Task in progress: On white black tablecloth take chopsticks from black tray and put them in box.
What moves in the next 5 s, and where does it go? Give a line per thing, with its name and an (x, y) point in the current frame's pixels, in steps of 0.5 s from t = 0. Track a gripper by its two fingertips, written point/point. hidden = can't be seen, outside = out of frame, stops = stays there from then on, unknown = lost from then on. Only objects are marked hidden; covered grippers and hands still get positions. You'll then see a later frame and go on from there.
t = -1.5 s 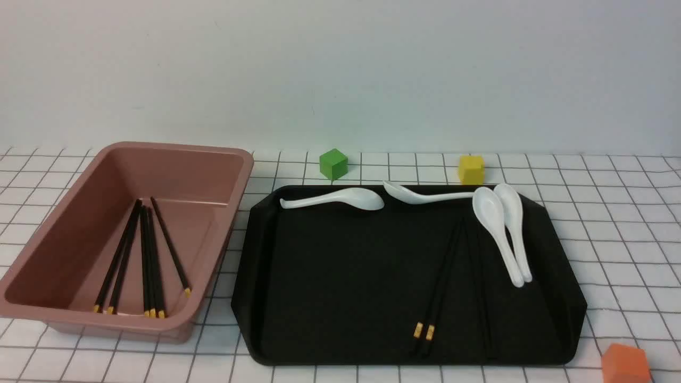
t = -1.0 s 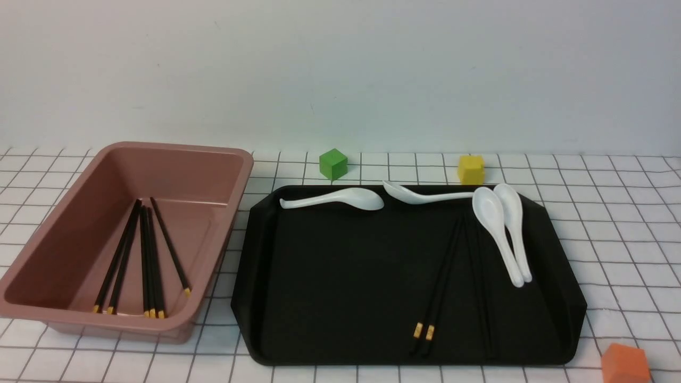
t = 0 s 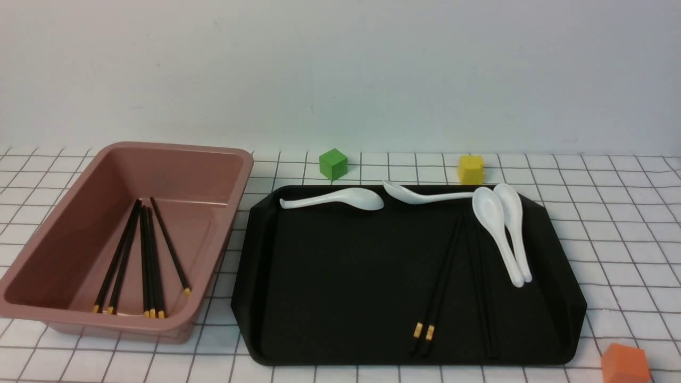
pair of black chopsticks with gold bands: (439, 287) (439, 287) (439, 287) (439, 287) (439, 287) (439, 287) (439, 287) (439, 287) (437, 285) (331, 206) (189, 159)
robot's right gripper: outside outside outside outside (645, 342)/(646, 342) (493, 320)/(502, 319) (418, 291)/(448, 290) (420, 317)/(448, 319) (432, 321)/(444, 321) (408, 267)/(421, 268) (174, 201)/(187, 200)

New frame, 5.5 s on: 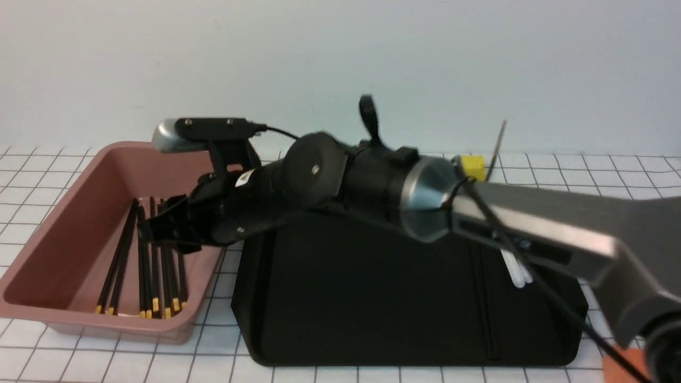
robot's right gripper: (157, 234)/(183, 229) (362, 190)/(362, 190) (536, 296)/(536, 295) (577, 295)/(578, 295) (577, 294)/(580, 293) (627, 299)/(631, 297) outside outside outside stops

